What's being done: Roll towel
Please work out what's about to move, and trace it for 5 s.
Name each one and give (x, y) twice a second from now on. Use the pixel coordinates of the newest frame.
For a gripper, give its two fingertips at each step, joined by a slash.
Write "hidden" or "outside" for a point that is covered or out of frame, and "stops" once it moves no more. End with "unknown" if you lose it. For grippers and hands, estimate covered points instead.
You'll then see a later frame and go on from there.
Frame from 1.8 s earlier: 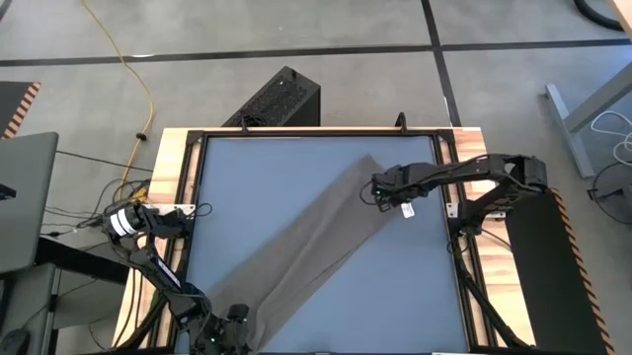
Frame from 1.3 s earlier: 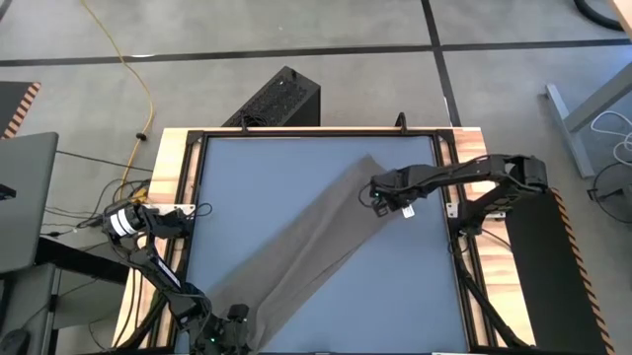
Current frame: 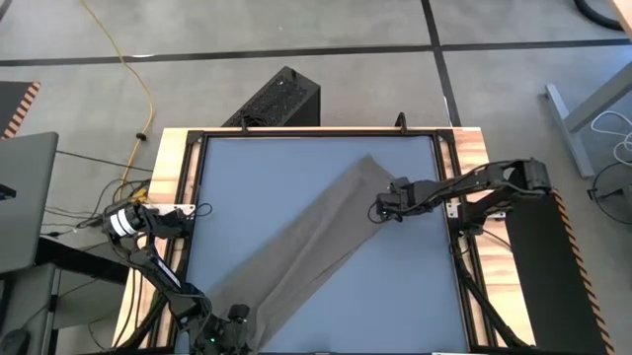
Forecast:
robot's right gripper: (400, 204)/(401, 204) (396, 181)/(396, 181) (412, 167)/(413, 167) (407, 165)/(407, 164) (410, 179)/(411, 179) (408, 185)/(415, 182) (396, 187)/(407, 183) (395, 191)/(401, 188) (399, 186)/(400, 186) (397, 175)/(398, 175) (395, 179)/(402, 177)

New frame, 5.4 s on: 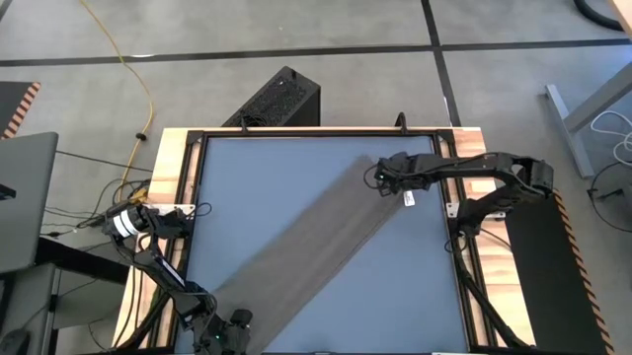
grey towel: (304, 251) (304, 251) (304, 251) (304, 251) (305, 252) (305, 252) (305, 252) (305, 252) (306, 245) (309, 227) (309, 221)
robot's left gripper: outside (243, 353)/(243, 353) (244, 353)/(244, 353) (244, 353)/(244, 353) (245, 353)/(245, 353) outside outside (256, 316)/(256, 316) (276, 264)/(276, 264) (270, 233)/(270, 233) (282, 242)/(282, 242)
robot's right gripper: (396, 181)/(408, 177) (399, 185)/(411, 182) (397, 190)/(409, 187) (396, 186)/(402, 184) (401, 183)/(403, 183) (407, 193)/(409, 192) (407, 191)/(415, 189) (409, 188)/(420, 183) (356, 181)/(366, 176) (365, 170)/(374, 167) (360, 164)/(369, 159)

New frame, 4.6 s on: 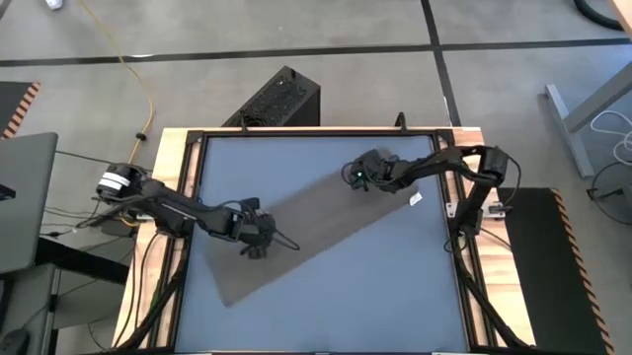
robot's left gripper: (268, 227)/(268, 227) (283, 252)/(283, 252) (292, 264)/(292, 264) (288, 269)/(288, 269) (296, 248)/(296, 248) (302, 208)/(302, 208) (307, 206)/(307, 206) (304, 202)/(304, 202) (302, 195)/(302, 195) (295, 228)/(295, 228) (281, 266)/(281, 266)
robot's right gripper: (366, 167)/(376, 163) (355, 179)/(363, 173) (330, 236)/(336, 226) (319, 247)/(325, 237) (320, 250)/(325, 241) (316, 246)/(322, 237) (318, 243)/(324, 235) (317, 251)/(322, 243) (317, 249)/(322, 242) (313, 243)/(318, 235) (331, 218)/(336, 210)

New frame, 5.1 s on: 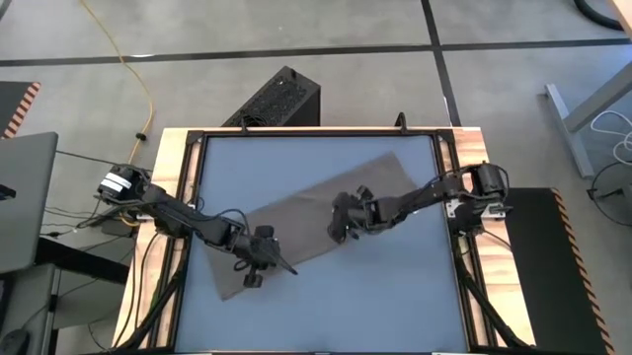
robot's left gripper: (278, 266)/(278, 266) (265, 278)/(265, 278) (272, 260)/(272, 260) (274, 245)/(274, 245) (275, 236)/(275, 236) (268, 237)/(268, 237) (267, 247)/(267, 247) (265, 248)/(265, 248) (254, 253)/(254, 253) (252, 278)/(252, 278) (259, 259)/(259, 259)
robot's right gripper: (334, 210)/(339, 203) (342, 191)/(349, 186) (339, 188)/(345, 183) (331, 224)/(335, 217) (335, 232)/(340, 225) (339, 232)/(344, 226) (337, 243)/(340, 236) (339, 236)/(343, 229) (376, 205)/(379, 204) (366, 169)/(367, 169) (380, 177)/(381, 177)

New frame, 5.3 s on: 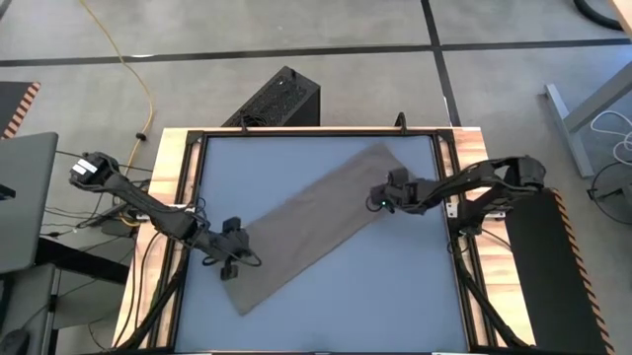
grey towel: (308, 227) (309, 221) (309, 221) (309, 221) (310, 225) (312, 224) (326, 220) stops
robot's left gripper: (253, 256)/(253, 256) (250, 275)/(250, 275) (260, 287)/(260, 287) (255, 264)/(255, 264) (255, 270)/(255, 270) (262, 274)/(262, 274) (262, 274)/(262, 274) (263, 273)/(263, 273) (264, 275)/(264, 275) (276, 276)/(276, 276) (280, 290)/(280, 290)
robot's right gripper: (390, 182)/(391, 182) (387, 181)/(387, 181) (372, 170)/(373, 170) (338, 200)/(339, 199) (316, 237)/(317, 236) (326, 231)/(327, 230) (334, 229)/(335, 227) (297, 272)/(297, 271) (286, 293)/(287, 292) (307, 295)/(307, 293) (318, 301)/(318, 300)

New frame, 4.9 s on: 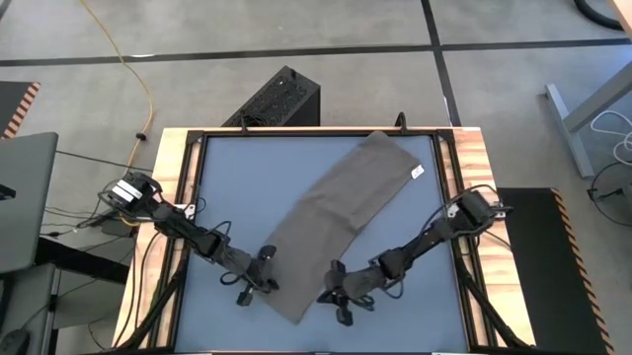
grey towel: (330, 221) (330, 225) (330, 229) (329, 230) (329, 230) (318, 235) (300, 249) (300, 249) (307, 248) stops
robot's left gripper: (280, 289)/(280, 289) (273, 289)/(273, 289) (267, 302)/(267, 302) (261, 287)/(261, 287) (261, 288)/(261, 288) (256, 303)/(256, 303) (255, 317)/(255, 317) (255, 296)/(255, 296) (263, 307)/(263, 307) (271, 304)/(271, 304) (255, 304)/(255, 304)
robot's right gripper: (317, 301)/(317, 300) (316, 296)/(316, 295) (302, 308)/(302, 307) (316, 275)/(317, 274) (363, 187)/(364, 186) (378, 175)/(379, 175) (354, 180)/(355, 179) (349, 192)/(350, 191) (353, 190)/(354, 189) (343, 175)/(344, 174) (315, 243)/(315, 242)

